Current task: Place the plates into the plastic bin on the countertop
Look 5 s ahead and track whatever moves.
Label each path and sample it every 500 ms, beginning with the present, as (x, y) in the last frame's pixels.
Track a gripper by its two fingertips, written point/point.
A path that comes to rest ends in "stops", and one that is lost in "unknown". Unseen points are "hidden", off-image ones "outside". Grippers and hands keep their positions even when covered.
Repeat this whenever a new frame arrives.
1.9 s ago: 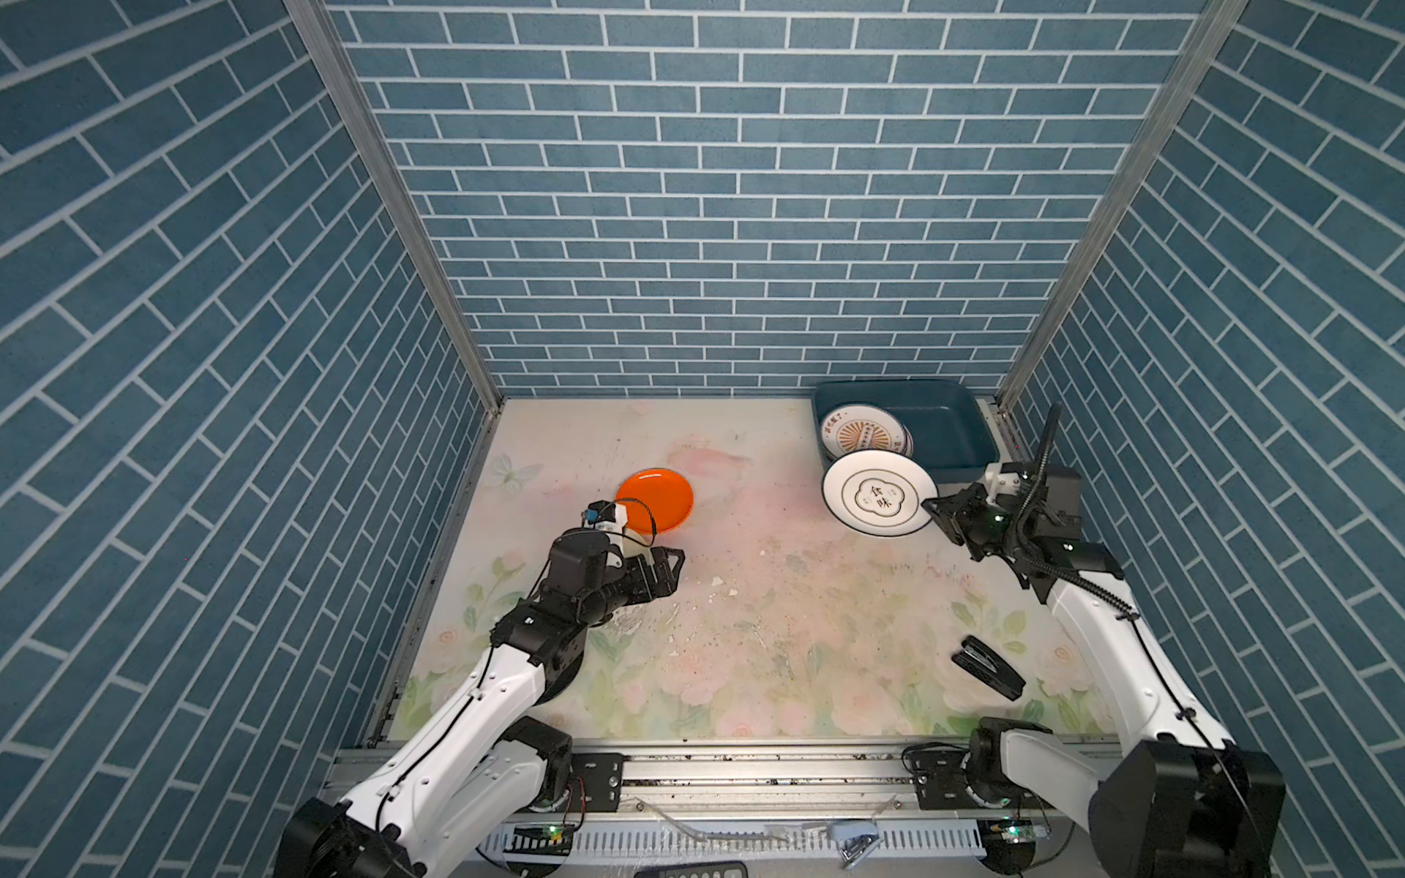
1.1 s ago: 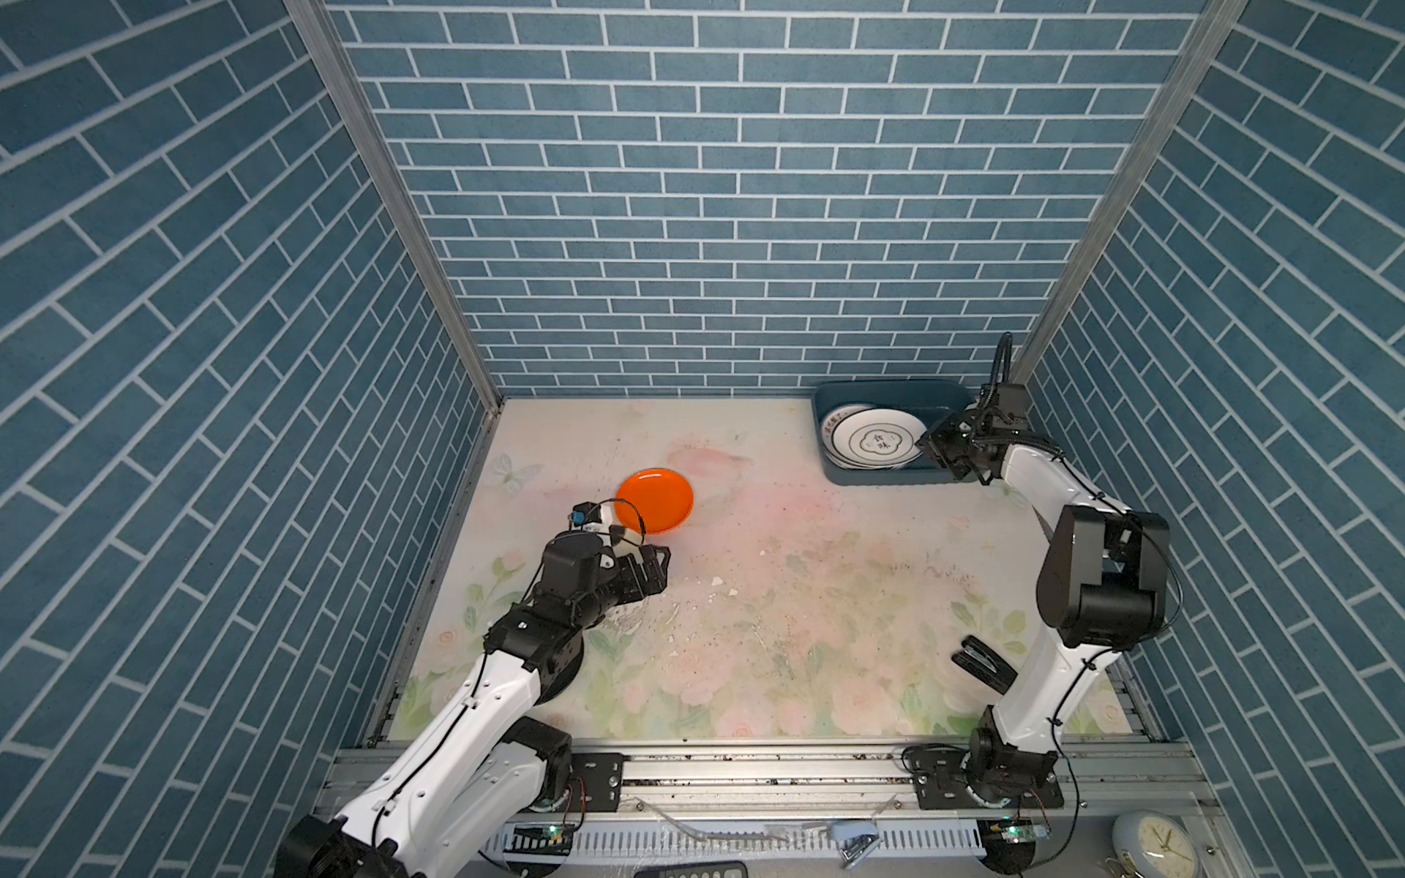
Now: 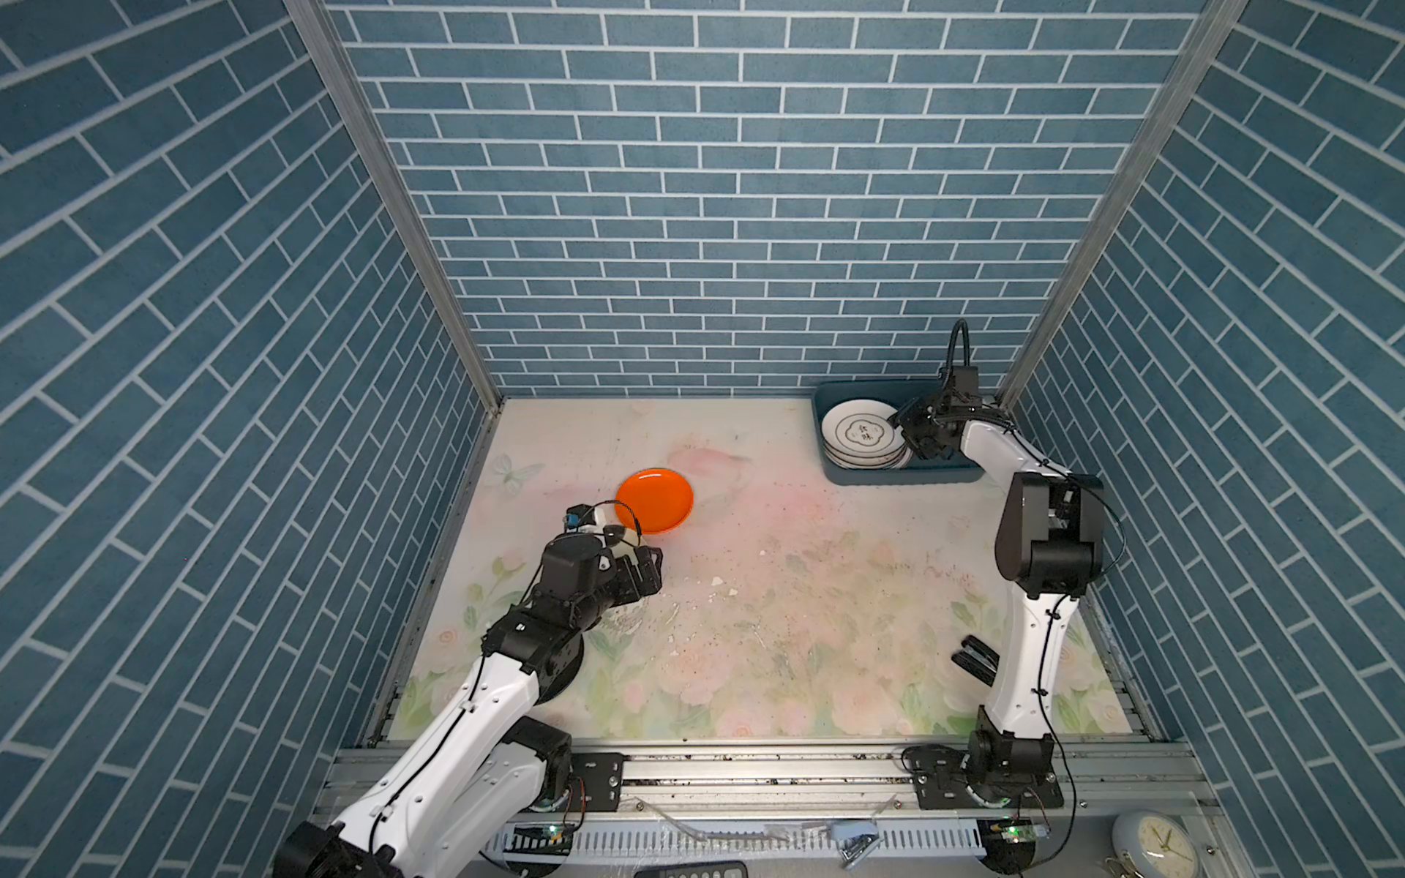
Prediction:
black plate: (538, 658) (538, 658) (538, 658) (538, 658) (538, 658) (538, 658) (538, 658) (538, 657) (538, 653) (542, 641) (553, 627)
robot's left gripper: (610, 566)/(660, 553) (602, 563)/(654, 549) (606, 561)/(657, 546) (587, 599)/(638, 577) (523, 644)/(579, 605) (501, 667)/(542, 612) (507, 671)/(546, 616) (526, 673)/(562, 620) (539, 635)/(574, 588) (563, 611)/(600, 568) (589, 612)/(626, 570)
robot's right gripper: (890, 417)/(905, 437) (907, 417)/(940, 450) (897, 430)/(928, 460) (887, 507)/(916, 533) (882, 542)/(901, 563) (881, 550)/(903, 571) (888, 545)/(912, 568) (893, 547)/(917, 573) stops

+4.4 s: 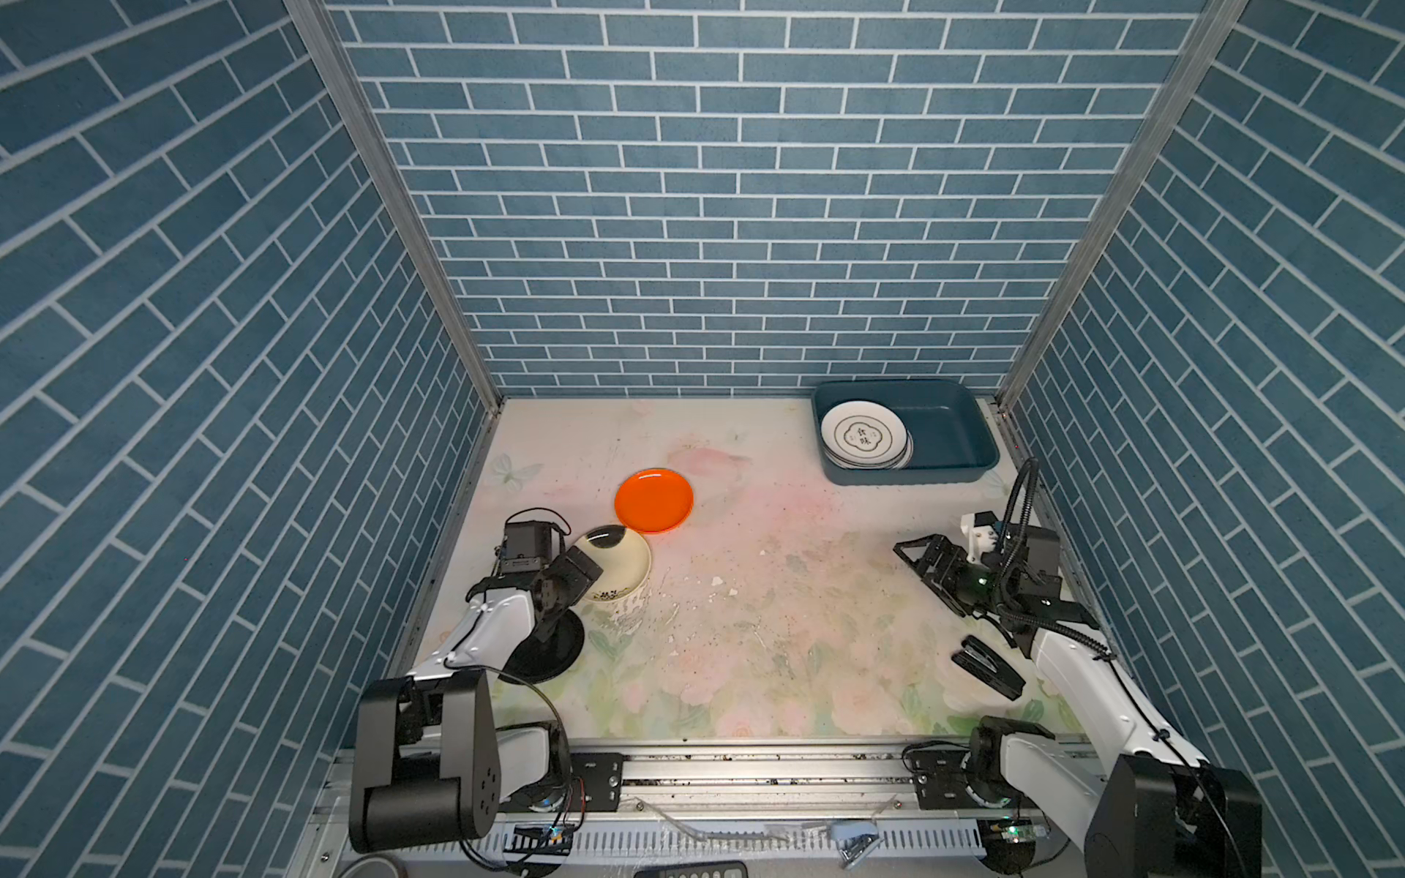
black plate: (540, 645) (551, 621) (560, 647) (560, 643) (560, 643) (562, 643) (579, 621) (589, 609) (593, 595) stops
cream plate with dark patch: (606, 562) (612, 562) (610, 562) (610, 562) (610, 562) (612, 562) (628, 547) (639, 534) (651, 520) stops
orange plate: (654, 500) (654, 500) (654, 500) (654, 500) (654, 500) (654, 500) (663, 483) (667, 476) stops
robot's left gripper: (558, 615)/(594, 571) (585, 610)/(621, 569) (593, 625)/(632, 582) (524, 641)/(562, 588) (517, 677)/(553, 621) (527, 681)/(561, 626) (543, 643)/(568, 603) (552, 636)/(564, 619) (564, 630)/(566, 627) stops

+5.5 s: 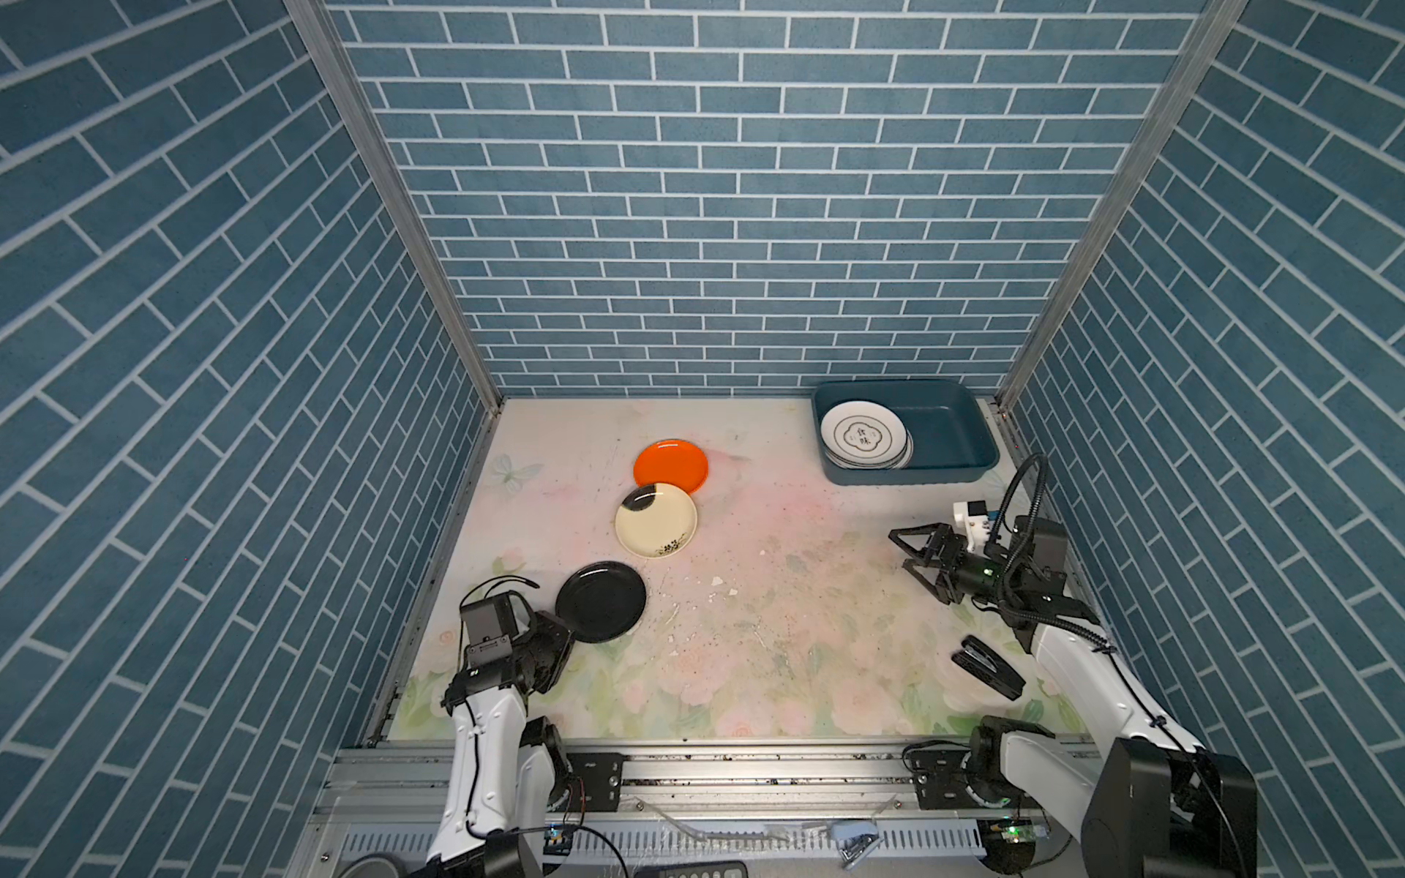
black plate: (599, 601) (604, 582) (623, 553) (699, 517) (771, 498) (803, 508) (820, 515) (827, 507) (845, 485) (878, 446) (880, 417)
robot's left gripper: (574, 635)/(575, 632) (578, 617)/(579, 614) (593, 583)/(594, 581) (666, 531)/(668, 529) (732, 510)/(734, 508) (776, 522)/(778, 521) (784, 520)/(786, 519) (763, 525)/(796, 506) (743, 505)/(783, 481) (699, 494)/(739, 470) (653, 490)/(700, 471)
robot's right gripper: (894, 534)/(905, 560) (894, 532)/(904, 558) (891, 522)/(898, 549) (867, 520)/(873, 544) (859, 520)/(865, 539) (860, 523)/(864, 536) (864, 536)/(864, 536) (864, 535)/(864, 535) (884, 508)/(884, 508) (913, 468)/(914, 469) (915, 431)/(916, 432)

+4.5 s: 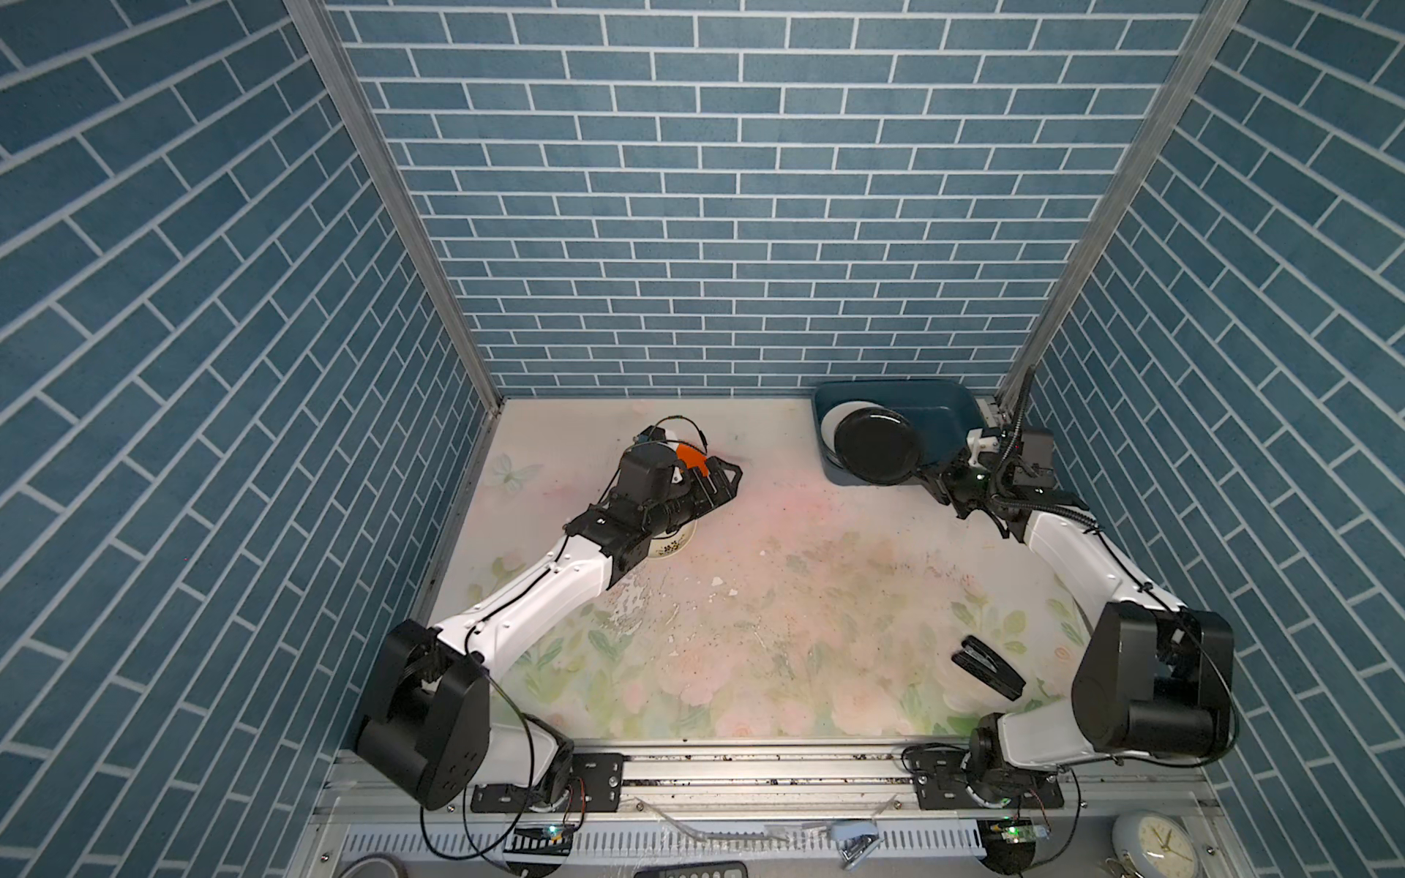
black plate: (878, 446) (880, 417) (867, 415) (862, 426) stops
robot's left gripper: (699, 494)/(739, 470) (653, 490)/(700, 471) (639, 499)/(688, 480) (627, 503)/(676, 483) (595, 533)/(638, 503) (587, 556)/(628, 523) (598, 558)/(637, 527) (608, 557)/(638, 533) (623, 541)/(642, 523) stops
robot's right gripper: (913, 468)/(914, 469) (915, 431)/(916, 432) (899, 427)/(900, 427) (882, 425)/(896, 442) (896, 403)/(916, 431) (906, 459)/(919, 486) (895, 499)/(906, 526) (882, 523)/(894, 548) (873, 525)/(885, 549) stops

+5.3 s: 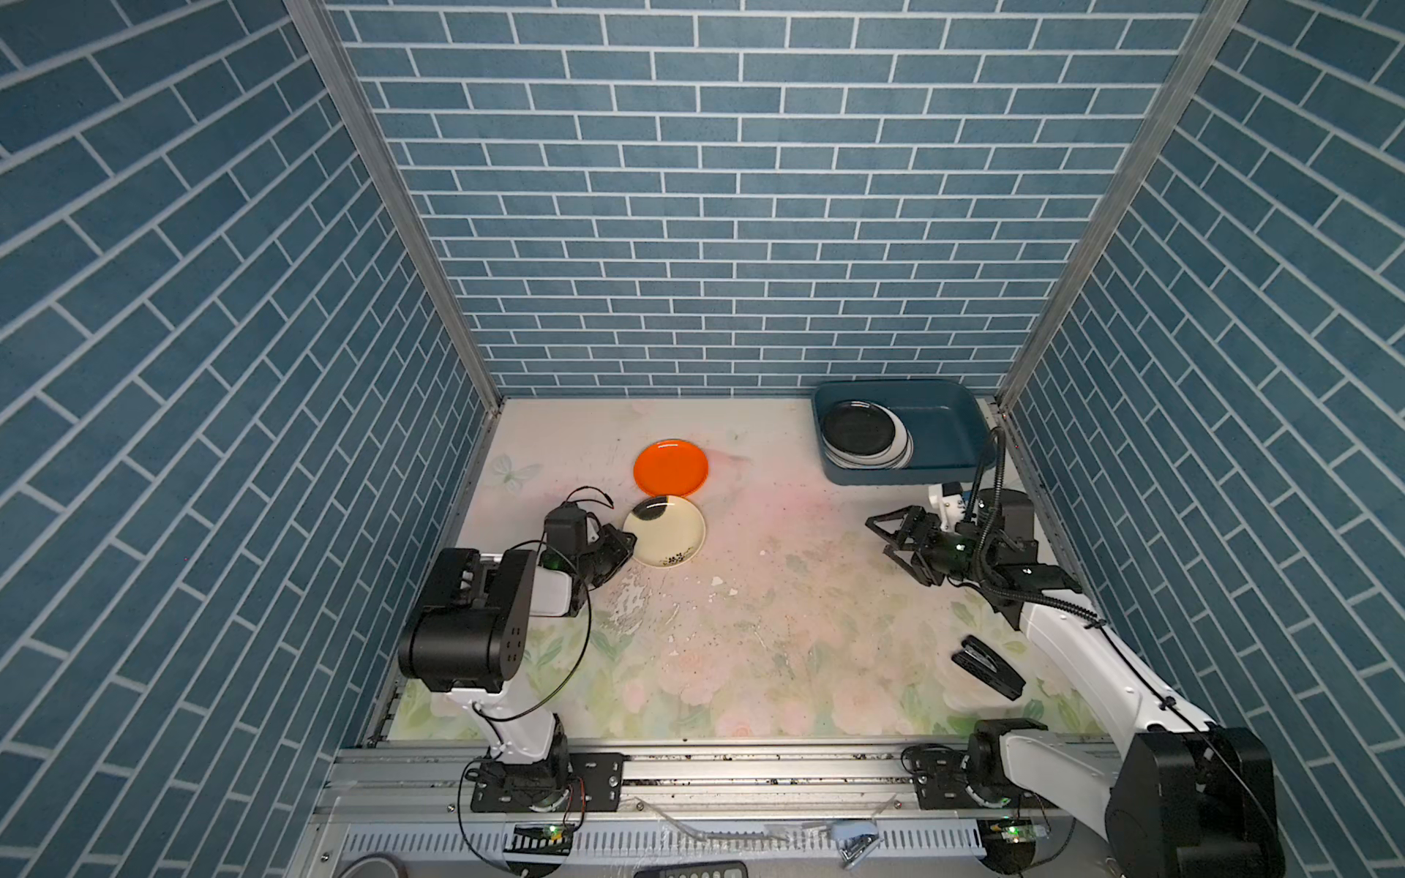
cream plate with dark patch: (663, 529) (669, 532) (674, 535) (684, 525) (726, 513) (784, 509) (815, 519) (829, 521) (856, 479) (880, 442) (877, 416)
robot's left gripper: (631, 542)/(635, 537) (637, 543)/(639, 541) (641, 544)/(642, 542) (645, 533)/(647, 531) (688, 511)/(690, 510) (744, 507)/(746, 505) (780, 509)/(782, 508) (783, 516)/(790, 513) (737, 506)/(784, 494) (688, 518)/(739, 510) (662, 533)/(715, 525)
robot's right gripper: (869, 522)/(883, 546) (871, 520)/(886, 543) (873, 542)/(886, 565) (873, 543)/(885, 566) (868, 540)/(879, 563) (853, 539)/(864, 560) (844, 535)/(852, 552) (846, 526)/(847, 528) (872, 490)/(873, 492) (905, 449)/(907, 451) (899, 404)/(901, 406)

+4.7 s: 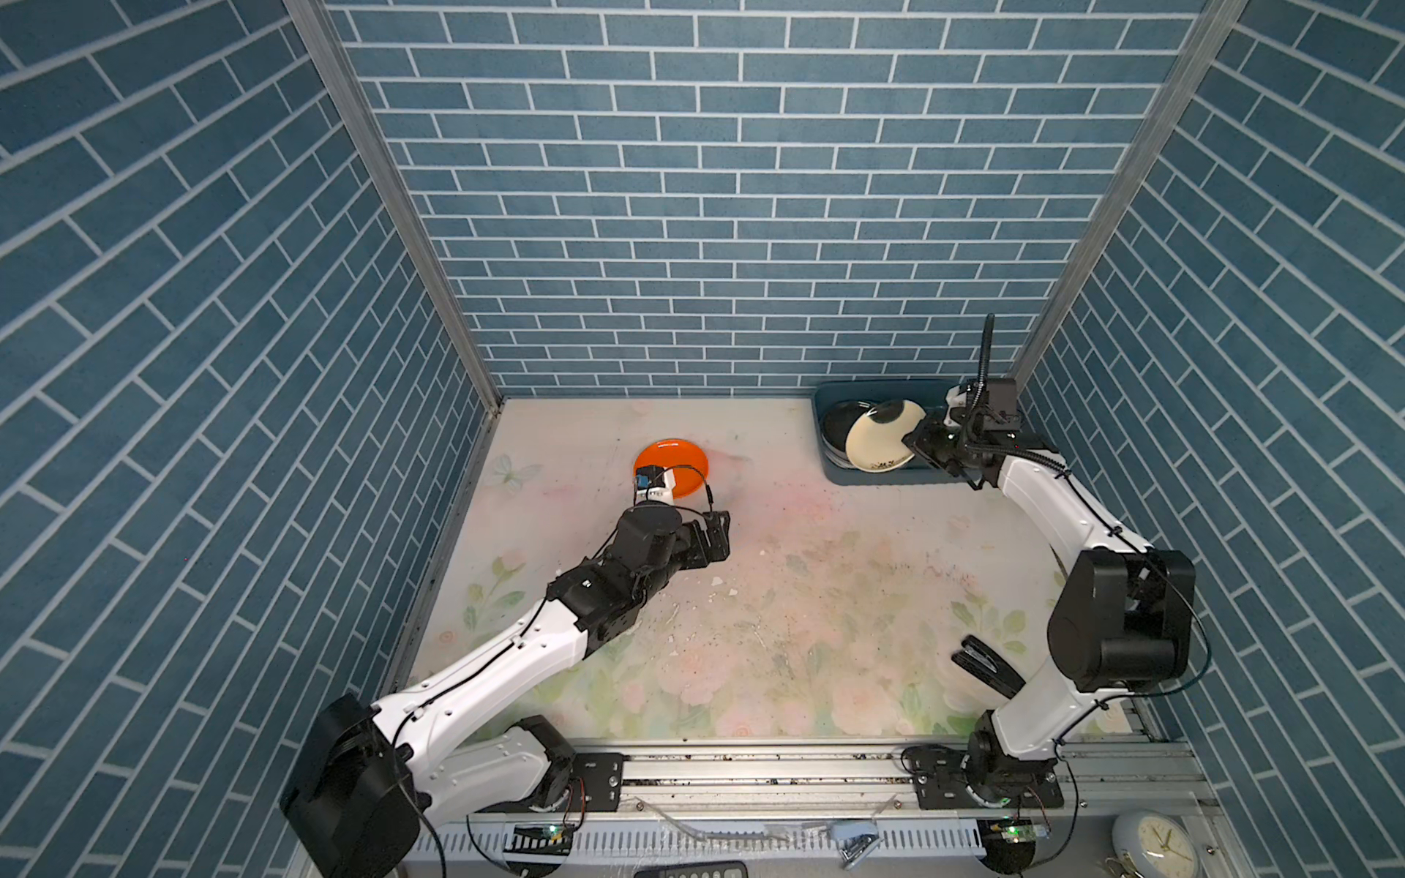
cream plate with dark patch: (885, 435) (872, 404) (862, 424) stops
robot's left gripper: (674, 523)/(727, 516) (660, 531)/(713, 523) (657, 534)/(710, 526) (660, 540)/(713, 533) (656, 531)/(708, 520) (630, 516)/(676, 495) (611, 519)/(652, 491) (626, 514)/(655, 486) (642, 491)/(654, 479) stops
robot's right gripper: (905, 437)/(907, 438) (891, 403)/(894, 405) (878, 420)/(883, 425) (871, 407)/(894, 427) (875, 424)/(904, 445) (884, 443)/(907, 467) (883, 484)/(901, 505) (876, 519)/(893, 540) (875, 519)/(891, 539) (874, 525)/(890, 545) (874, 534)/(890, 555)

